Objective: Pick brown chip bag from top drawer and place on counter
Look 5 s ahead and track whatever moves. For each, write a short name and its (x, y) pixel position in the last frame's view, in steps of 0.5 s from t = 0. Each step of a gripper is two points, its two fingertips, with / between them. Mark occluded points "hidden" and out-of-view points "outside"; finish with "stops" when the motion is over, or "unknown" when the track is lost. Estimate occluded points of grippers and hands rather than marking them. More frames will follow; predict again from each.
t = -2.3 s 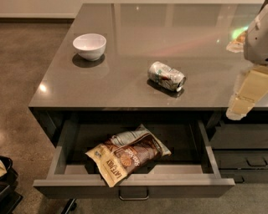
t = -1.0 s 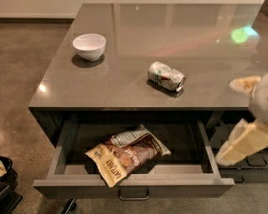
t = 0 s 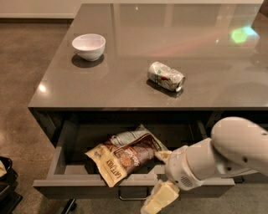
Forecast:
robot gripper: (146, 212)/(157, 155) (125, 195)/(139, 142) (111, 175)/(123, 126) (114, 184)/(128, 132) (122, 190)/(138, 138) (130, 193)/(147, 143) (124, 186)/(140, 136) (117, 179)/(133, 128) (119, 183)/(133, 130) (115, 181)/(128, 130) (109, 176)/(122, 127)

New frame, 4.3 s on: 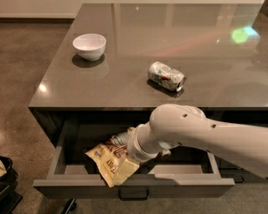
brown chip bag: (127, 153) (126, 152) (125, 152) (125, 152) (125, 153) (125, 154) (126, 157) (126, 156) (126, 150) (126, 144) (130, 140)
robot gripper: (116, 183)/(129, 130) (111, 178)/(124, 128) (110, 177)/(122, 128) (110, 178)/(122, 129) (110, 178)/(120, 132) (110, 178)/(117, 139) (110, 178)/(114, 150) (112, 173)/(114, 155) (118, 161)/(120, 146) (124, 148)/(125, 137) (132, 144)/(135, 131)

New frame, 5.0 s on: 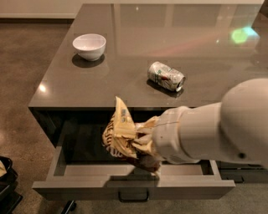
brown chip bag: (130, 140) (121, 128) (119, 114) (112, 101) (106, 98) (105, 89) (107, 75) (109, 60) (111, 48) (112, 40) (112, 40)
robot gripper: (132, 144)/(135, 131) (119, 119)/(122, 109) (115, 96)/(118, 88) (109, 77)/(111, 70) (104, 74)/(106, 66) (105, 64)/(107, 57) (107, 51)/(109, 45) (110, 38)/(111, 32) (112, 27)/(112, 20) (112, 19)/(113, 12) (111, 18)/(112, 11)

